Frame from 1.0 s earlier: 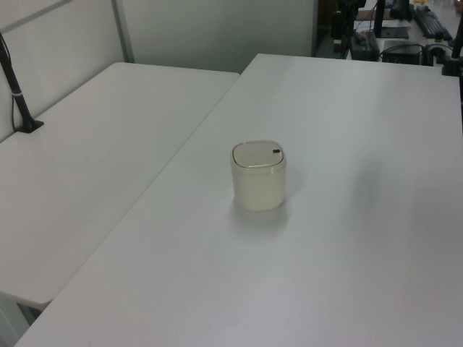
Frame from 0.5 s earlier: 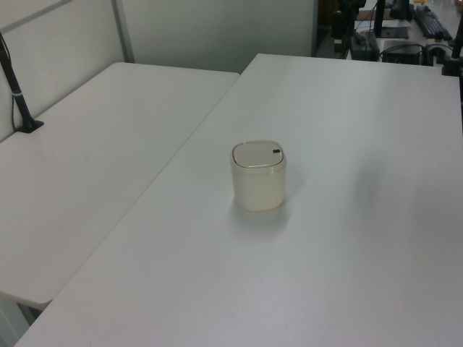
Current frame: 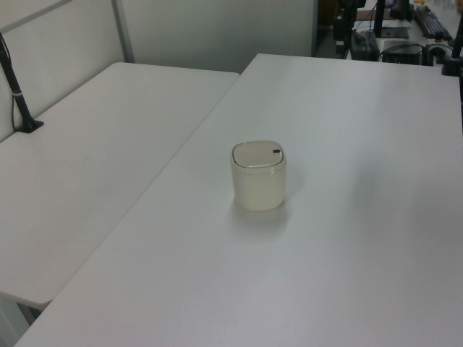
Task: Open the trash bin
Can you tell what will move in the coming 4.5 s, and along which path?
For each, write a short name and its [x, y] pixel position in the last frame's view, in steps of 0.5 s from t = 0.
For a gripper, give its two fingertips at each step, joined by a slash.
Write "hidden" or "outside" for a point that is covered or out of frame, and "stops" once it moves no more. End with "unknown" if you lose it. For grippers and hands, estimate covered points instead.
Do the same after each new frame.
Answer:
cream trash bin lid: [258, 154] [258, 154] [258, 154] [258, 154] [258, 154] [256, 154] [242, 143] [238, 140] stops
gripper: [347, 44]/[341, 53] [333, 62]/[333, 62] [299, 98]/[299, 98] [271, 148]/[271, 149] [271, 151]/[271, 151] [270, 152]/[270, 152] [281, 120]/[281, 120] [327, 64]/[327, 65] [342, 45]/[340, 52] [345, 37]/[339, 51]

